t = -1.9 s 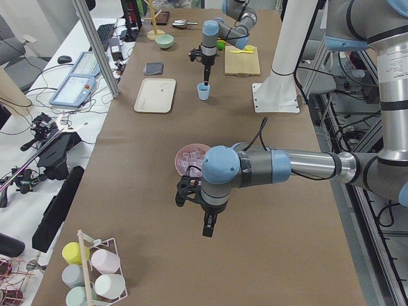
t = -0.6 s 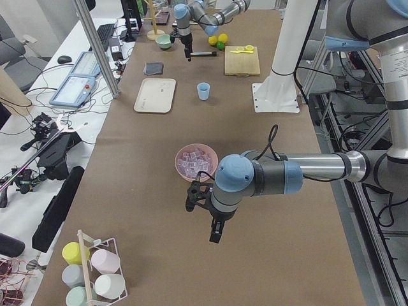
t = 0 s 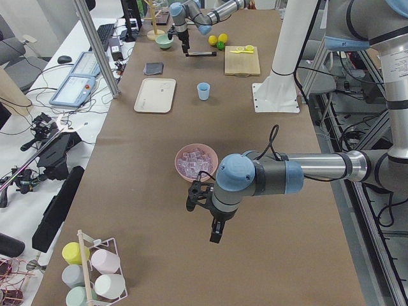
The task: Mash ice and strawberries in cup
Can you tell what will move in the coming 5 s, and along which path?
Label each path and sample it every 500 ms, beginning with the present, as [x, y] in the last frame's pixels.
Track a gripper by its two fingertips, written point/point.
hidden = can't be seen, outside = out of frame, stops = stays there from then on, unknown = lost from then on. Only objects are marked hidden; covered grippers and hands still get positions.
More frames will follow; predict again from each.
steel muddler with black tip: [202, 54] [202, 54] [203, 54] [203, 54] [203, 54] [201, 54] [200, 54] [198, 55] [197, 57] [196, 60] [195, 62]
robot's left gripper: [214, 237]/[220, 212] [214, 237]/[219, 212] [213, 237]/[219, 212] [214, 237]/[219, 212] [214, 238]/[220, 213] [214, 238]/[220, 213] [214, 238]/[220, 213] [215, 240]/[220, 215] [215, 240]/[220, 214] [216, 242]/[221, 217] [218, 245]/[222, 220]
robot's right gripper: [188, 56]/[189, 49] [191, 55]/[192, 48] [192, 55]/[193, 49] [193, 56]/[193, 51] [194, 58]/[195, 53] [195, 57]/[196, 54] [195, 57]/[196, 55] [189, 54]/[190, 52] [182, 44]/[182, 43] [185, 53]/[184, 52] [190, 56]/[187, 55]

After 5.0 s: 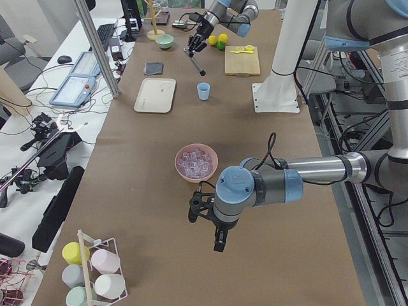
steel muddler with black tip: [194, 62] [197, 68] [199, 74] [201, 77] [202, 75] [200, 73] [197, 70] [196, 70] [195, 73] [194, 69] [193, 60]
robot's right gripper: [190, 56]/[187, 55] [192, 56]/[189, 55] [194, 66]/[191, 65] [199, 72]/[196, 70] [199, 63]/[196, 62] [198, 56]/[195, 55] [195, 59]/[191, 58] [192, 66]/[189, 65] [193, 70]/[190, 68] [188, 62]/[185, 61] [186, 52]/[185, 51]

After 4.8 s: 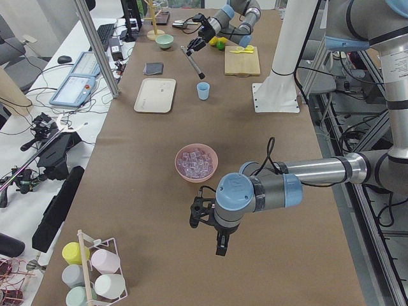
steel muddler with black tip: [193, 62] [193, 55] [196, 42] [203, 38] [204, 41] [202, 47] [203, 51] stops
robot's left gripper: [220, 248]/[224, 222] [211, 230]/[212, 205] [198, 205]/[199, 183] [193, 199]/[195, 178] [193, 197]/[196, 176] [195, 192]/[199, 172] [195, 192]/[199, 171] [195, 191]/[199, 171] [194, 191]/[198, 171] [195, 192]/[198, 171] [196, 195]/[200, 174]
robot's right gripper: [187, 54]/[184, 54] [185, 49]/[184, 49] [187, 40]/[187, 39] [195, 37]/[195, 36] [196, 43]/[197, 41] [194, 49]/[195, 47] [195, 52]/[195, 50] [196, 55]/[196, 52] [193, 53]/[193, 47] [189, 41]/[189, 35] [194, 20]/[194, 14]

